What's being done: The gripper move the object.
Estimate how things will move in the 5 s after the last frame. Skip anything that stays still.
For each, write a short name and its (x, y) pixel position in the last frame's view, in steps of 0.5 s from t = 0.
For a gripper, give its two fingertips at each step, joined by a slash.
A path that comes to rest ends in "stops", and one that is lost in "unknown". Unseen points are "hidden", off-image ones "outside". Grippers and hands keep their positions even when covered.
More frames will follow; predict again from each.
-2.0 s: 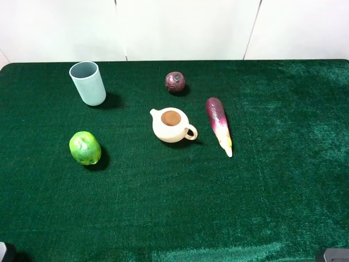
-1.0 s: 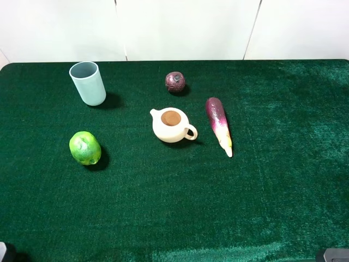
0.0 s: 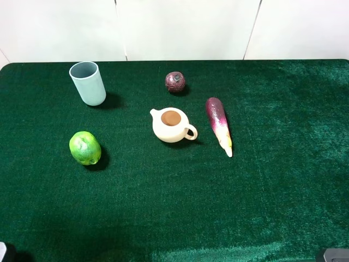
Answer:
light blue cup: (88, 83) (88, 83) (88, 83) (88, 83) (88, 83) (88, 83) (89, 83) (90, 84) (91, 85) (89, 83) (81, 75)
black robot gripper: outside outside (51, 64)/(3, 52) (86, 71)/(51, 56) (105, 82)/(75, 67) (113, 90)/(85, 75) (113, 95)/(90, 82) (109, 94)/(95, 86) (104, 92)/(101, 90) (103, 91)/(100, 89) (96, 83)/(93, 80)

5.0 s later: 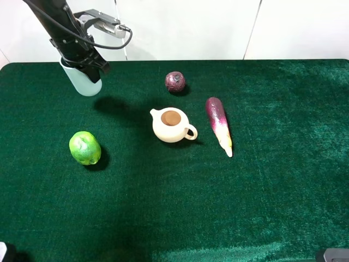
light blue cup: (81, 74) (75, 66) (87, 58) (118, 64) (153, 77) (173, 91) (191, 105) (185, 133) (181, 148) (181, 151) (181, 152)
black robot gripper: (96, 82)/(93, 80) (91, 73)/(87, 71) (103, 67)/(99, 65) (135, 75)/(130, 73) (171, 90)/(166, 88) (189, 108)/(185, 104) (207, 125)/(202, 121) (201, 152)/(196, 148) (196, 164)/(192, 161) (201, 170)/(186, 160) (207, 176)/(181, 157)

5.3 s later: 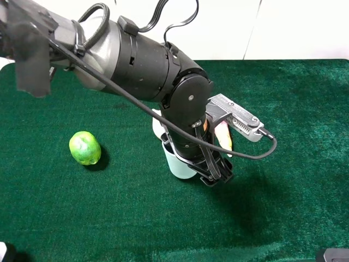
black robot gripper: (210, 179)/(177, 156) (212, 175)/(179, 151) (221, 163)/(183, 138) (222, 140)/(175, 108) (175, 93)/(116, 58) (115, 39)/(44, 2) (17, 67)/(0, 25) outside outside outside outside

